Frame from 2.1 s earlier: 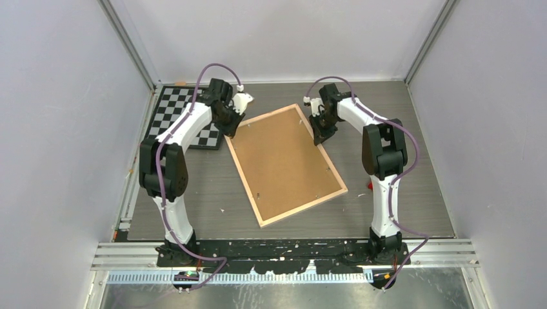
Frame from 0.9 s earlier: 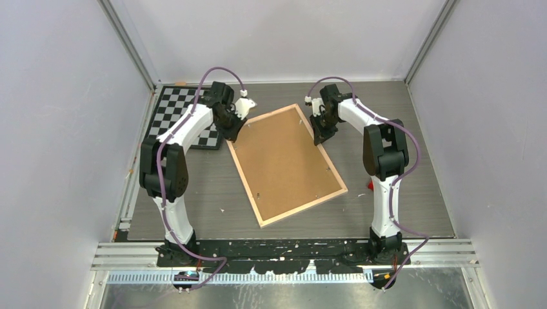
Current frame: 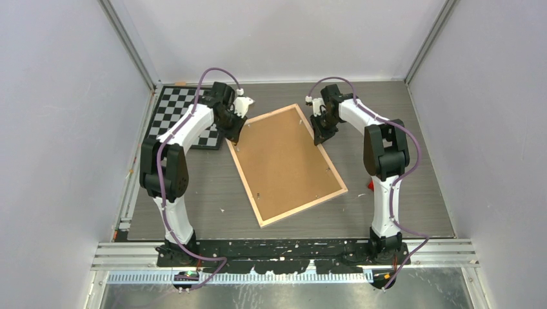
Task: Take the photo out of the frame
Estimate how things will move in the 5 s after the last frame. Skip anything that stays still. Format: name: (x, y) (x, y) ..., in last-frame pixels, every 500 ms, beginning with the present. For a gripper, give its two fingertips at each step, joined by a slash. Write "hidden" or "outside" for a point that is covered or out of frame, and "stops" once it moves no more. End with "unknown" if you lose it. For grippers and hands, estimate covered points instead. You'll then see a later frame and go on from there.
wooden picture frame: (283, 162) (283, 162) (283, 162) (283, 162) (288, 163) (304, 165) (293, 165) stops
small orange screwdriver: (235, 142) (237, 139) (238, 136) (239, 132) (237, 129) (235, 130) (239, 132) (249, 123) (253, 117) (256, 122) (257, 128)
robot's left gripper: (235, 139)/(238, 141) (238, 136)/(241, 138) (240, 132)/(243, 134) (240, 127)/(244, 128) (238, 122)/(241, 123) (235, 124)/(238, 125) (239, 127)/(242, 128) (249, 116)/(252, 115) (254, 111)/(256, 109) (251, 118)/(259, 115) (252, 125)/(257, 124)
robot's right gripper: (317, 144)/(319, 144) (317, 145)/(319, 144) (317, 145)/(319, 144) (317, 145)/(319, 144) (323, 142)/(325, 141) (326, 137)/(327, 135) (304, 129)/(307, 123) (277, 120)/(285, 109) (262, 129)/(265, 123) (264, 132)/(264, 132) (265, 140)/(265, 140)

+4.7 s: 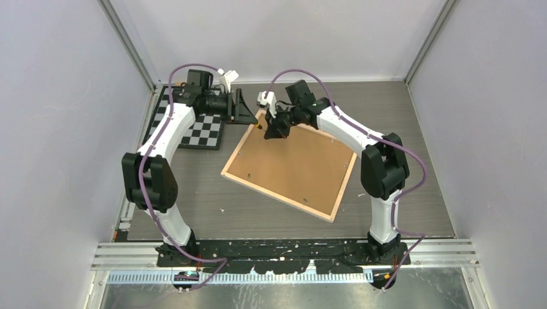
small orange screwdriver: (257, 125) (257, 131) (253, 129) (235, 108) (238, 123) (242, 134) (241, 141) (238, 144) (237, 144) (237, 148) (237, 149)
robot's left gripper: (251, 123)/(258, 121) (253, 127)/(256, 127) (249, 125)/(251, 125) (232, 105)/(234, 106) (236, 122)/(238, 124) (244, 132)/(245, 134) (241, 138)/(242, 140) (239, 141)/(240, 144) (239, 141)/(240, 144) (240, 144)/(240, 147) (240, 157)/(240, 159)
robot's right gripper: (265, 137)/(265, 136) (265, 142)/(265, 142) (264, 137)/(273, 122) (298, 106)/(314, 96) (306, 135)/(317, 124) (312, 131)/(313, 129) stops

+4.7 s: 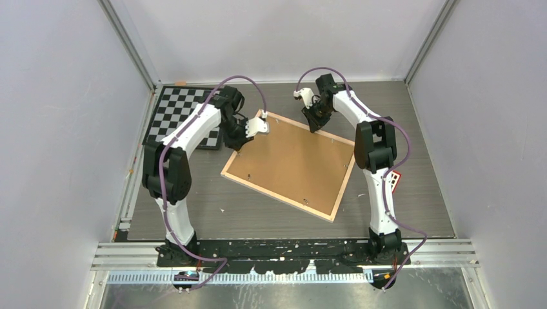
small orange screwdriver: (237, 149) (237, 148) (237, 147) (236, 147) (235, 149) (237, 156) (236, 150) (235, 147) (238, 149) (248, 154) (249, 151)
robot's left gripper: (240, 147)/(240, 150) (242, 153)/(242, 155) (240, 140)/(240, 143) (238, 144)/(238, 146) (239, 146)/(239, 149) (241, 154)/(241, 157) (237, 146)/(239, 148) (235, 143)/(238, 146) (238, 145)/(240, 148) (250, 152)/(251, 154) (249, 143)/(251, 145)
robot's right gripper: (311, 131)/(314, 129) (311, 131)/(314, 129) (311, 132)/(314, 129) (311, 132)/(314, 129) (311, 132)/(314, 129) (311, 132)/(314, 129) (311, 132)/(314, 129) (311, 131)/(314, 129) (311, 131)/(314, 129) (311, 132)/(313, 129) (314, 124)/(328, 121)

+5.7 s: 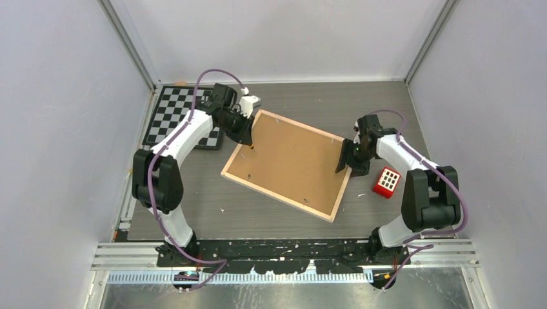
wooden picture frame: (293, 162) (293, 158) (295, 144) (298, 131) (298, 130) (298, 130) (298, 130) (298, 129) (296, 134) (294, 143) (291, 153)
small orange screwdriver: (251, 146) (251, 146) (249, 145) (241, 137) (219, 125) (194, 131) (187, 140) (185, 142) (188, 144) (193, 147) (198, 150)
robot's left gripper: (249, 142)/(251, 143) (249, 141)/(251, 142) (247, 140)/(249, 142) (242, 137)/(245, 139) (209, 116)/(211, 116) (190, 129)/(193, 129) (182, 139)/(185, 139) (181, 139)/(184, 139) (182, 138)/(184, 138) (185, 140)/(187, 140) (194, 148)/(196, 148)
robot's right gripper: (337, 172)/(350, 176) (344, 178)/(347, 180) (347, 144)/(350, 144) (341, 112)/(353, 109) (283, 112)/(296, 107) (253, 127)/(266, 122) (237, 139)/(249, 133) (244, 136)/(250, 132) (247, 158)/(248, 156) (269, 193)/(269, 191) (284, 201)/(283, 194)

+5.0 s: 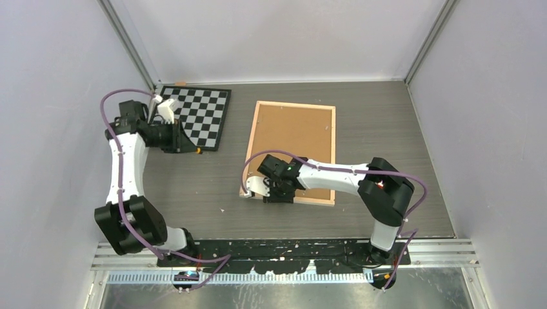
small orange screwdriver: (198, 150) (223, 149) (243, 157) (254, 160) (252, 161) (250, 163) (250, 168) (252, 170) (253, 169) (258, 160) (252, 137)
robot's left gripper: (194, 148)/(197, 148) (220, 144)/(222, 146) (243, 153)/(244, 155) (255, 157)/(256, 160) (253, 155)/(254, 158) (250, 160)/(251, 163) (252, 165)/(253, 168) (253, 166)/(254, 169) (255, 164)/(257, 166) (258, 160)/(260, 162) (253, 127)/(255, 129)
robot's right gripper: (284, 201)/(284, 193) (299, 166)/(314, 146) (326, 154)/(347, 153) (325, 161)/(339, 164) (329, 163)/(333, 164) stops

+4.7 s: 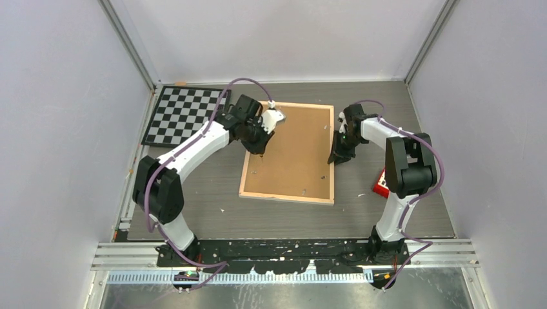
wooden picture frame: (291, 153) (286, 154) (280, 159) stops
small orange screwdriver: (261, 154) (245, 122) (244, 119) (242, 120) (241, 121) (240, 123) (241, 125) (243, 127) (251, 128) (246, 128) (242, 129)
robot's left gripper: (261, 149)/(263, 151) (245, 117)/(247, 119) (245, 115)/(247, 117) (244, 115)/(246, 117) (244, 116)/(245, 119) (244, 119)/(245, 121) (244, 123)/(246, 125) (244, 123)/(246, 125) (252, 125)/(255, 126) (247, 129)/(249, 130) (241, 126)/(244, 127)
robot's right gripper: (329, 163)/(333, 164) (325, 165)/(329, 164) (319, 168)/(323, 168) stops

